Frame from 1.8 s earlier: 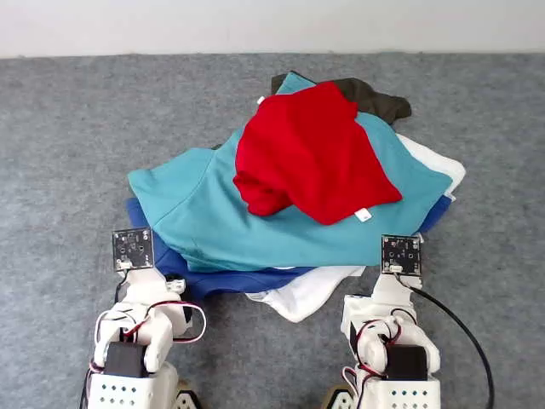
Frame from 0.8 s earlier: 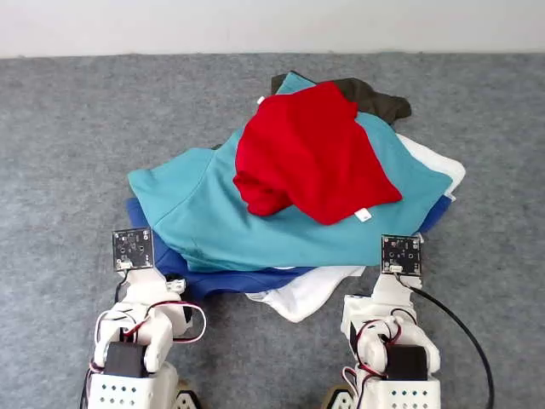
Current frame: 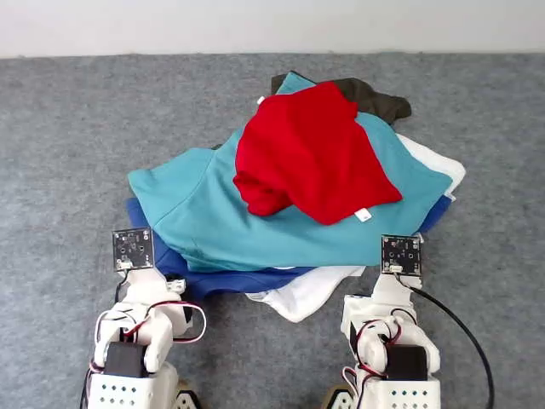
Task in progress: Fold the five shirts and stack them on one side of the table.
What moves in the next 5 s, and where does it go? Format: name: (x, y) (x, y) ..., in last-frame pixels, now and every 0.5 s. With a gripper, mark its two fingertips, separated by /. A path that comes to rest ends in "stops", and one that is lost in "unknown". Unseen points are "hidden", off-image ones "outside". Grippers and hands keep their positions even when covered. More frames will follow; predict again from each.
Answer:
red shirt: (310, 153) (310, 153) (310, 153) (310, 153) (310, 153) (310, 153) (310, 153) (311, 146) (288, 126) (230, 138) (172, 149)
teal shirt: (286, 193) (286, 193) (286, 193) (286, 193) (286, 193) (286, 193) (286, 193) (291, 184) (284, 193) (165, 202) (47, 211)
dark blue shirt: (271, 232) (271, 232) (271, 232) (271, 232) (271, 232) (271, 232) (271, 232) (272, 228) (251, 218) (148, 231) (44, 244)
left gripper: (175, 288)/(166, 288) (173, 289)/(163, 287) (171, 289)/(161, 286) (169, 290)/(158, 285) (240, 268)/(211, 251) (260, 271)/(233, 256) (279, 274)/(255, 262) (270, 257)/(259, 250) (209, 196)/(203, 192) (112, 202)/(105, 200) (14, 209)/(7, 209)

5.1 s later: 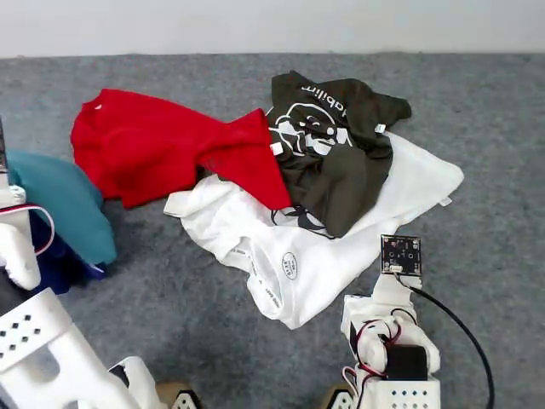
red shirt: (172, 149) (172, 149) (172, 149) (172, 149) (172, 149) (172, 149) (160, 138) (105, 149) (84, 186) (72, 228) (72, 232)
teal shirt: (49, 211) (81, 223) (76, 230) stops
dark blue shirt: (47, 245) (78, 250) (92, 256) stops
left gripper: (15, 209)/(8, 209) (54, 181)/(19, 186) (144, 181)/(98, 178) (219, 174)/(181, 165) (279, 182)/(244, 167) (269, 193)/(262, 189) (230, 141)/(223, 138) (51, 105)/(44, 105) outside outside (173, 211)/(141, 209)

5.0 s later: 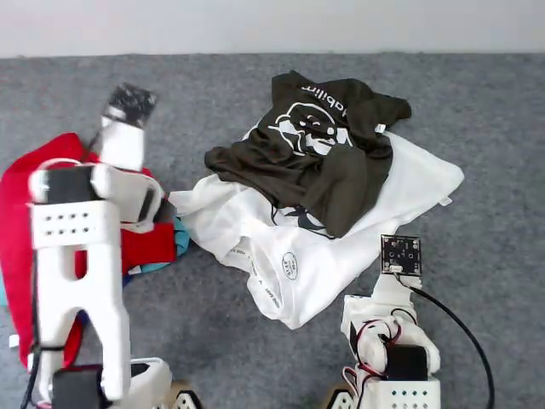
red shirt: (72, 232) (53, 232) (43, 237) stops
teal shirt: (74, 232) (65, 228) (56, 227) (54, 227) (54, 227) (54, 227) (54, 227) (54, 227) (54, 227) hidden hidden
dark blue shirt: (94, 257) (72, 262) (60, 271) stops
dark olive printed shirt: (317, 150) (317, 150) (317, 150) (317, 150) (317, 150) (317, 150) (316, 148) (314, 143) (280, 125) (138, 169) (68, 198)
left gripper: (173, 211)/(141, 209) (111, 226)/(92, 223) (97, 215)/(65, 209) (192, 204)/(164, 194) (284, 217)/(262, 201) (308, 223)/(287, 206) (313, 201)/(296, 188) (311, 178)/(301, 171) (223, 105)/(216, 102) outside outside

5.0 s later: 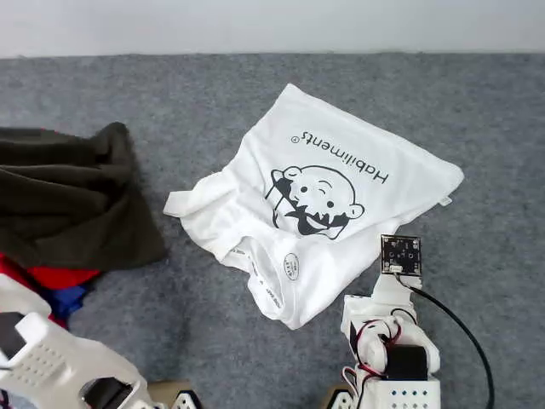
left gripper: outside outside outside (53, 124)/(22, 148) (148, 202)/(122, 207) (243, 279)/(222, 266) (259, 283)/(242, 270) (256, 269)/(243, 260) (257, 266)/(248, 260) (278, 310)/(270, 302) (278, 291)/(271, 283)
right gripper: (361, 300)/(370, 300) (361, 300)/(370, 300) (361, 300)/(370, 300) (365, 298)/(373, 298) (384, 287)/(393, 288) (403, 276)/(412, 277) (412, 277)/(420, 278) (418, 281)/(426, 282) (422, 284)/(431, 285) stops

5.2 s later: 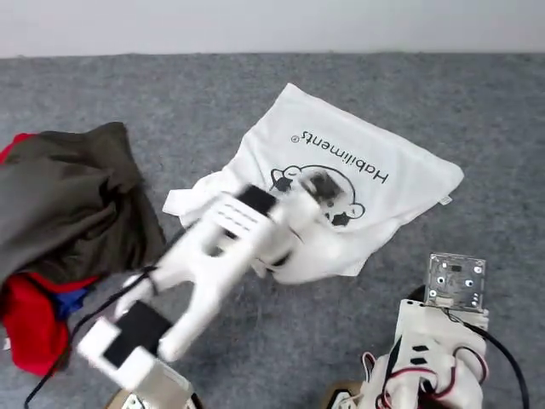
white printed shirt: (312, 189) (303, 177) (298, 172) (298, 172) (301, 172) (305, 172) (307, 172) (307, 172) (307, 172) (307, 172) (307, 166)
left gripper: (272, 266)/(266, 260) (207, 210)/(200, 205) (189, 174)/(181, 172) (194, 155)/(172, 152) (239, 168)/(222, 163) (283, 180)/(272, 175) (306, 185)/(294, 178) (296, 178)/(275, 169) (292, 230)/(264, 211) (284, 229)/(276, 222) (277, 191)/(270, 187)

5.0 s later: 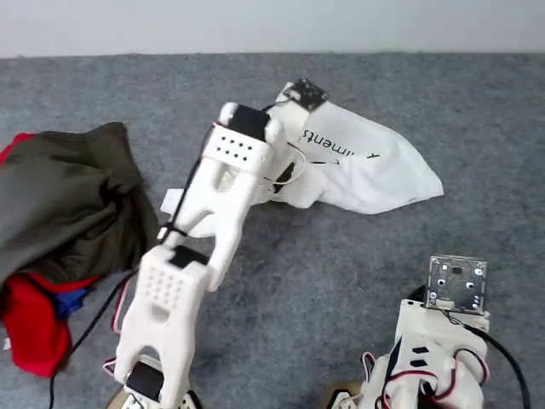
white printed shirt: (307, 166) (293, 171) (283, 181) (276, 186) (268, 189) (260, 193) (266, 186) (273, 179) (282, 192) (292, 209) (296, 215)
left gripper: (277, 191)/(270, 187) (233, 226)/(226, 221) (206, 260)/(199, 255) (192, 265)/(186, 261) (175, 261)/(169, 256) (158, 256)/(152, 252) (157, 246)/(149, 243) (155, 236)/(147, 233) (186, 241)/(171, 234) (224, 249)/(202, 238) (249, 263)/(217, 247)
right gripper: (422, 288)/(430, 289) (431, 278)/(441, 277) (404, 262)/(419, 254) (372, 253)/(386, 243) (349, 252)/(360, 244) (327, 251)/(334, 245) (355, 216)/(362, 211) (383, 181)/(390, 176) (402, 179)/(409, 174) (419, 186)/(426, 181) (422, 189)/(429, 184)

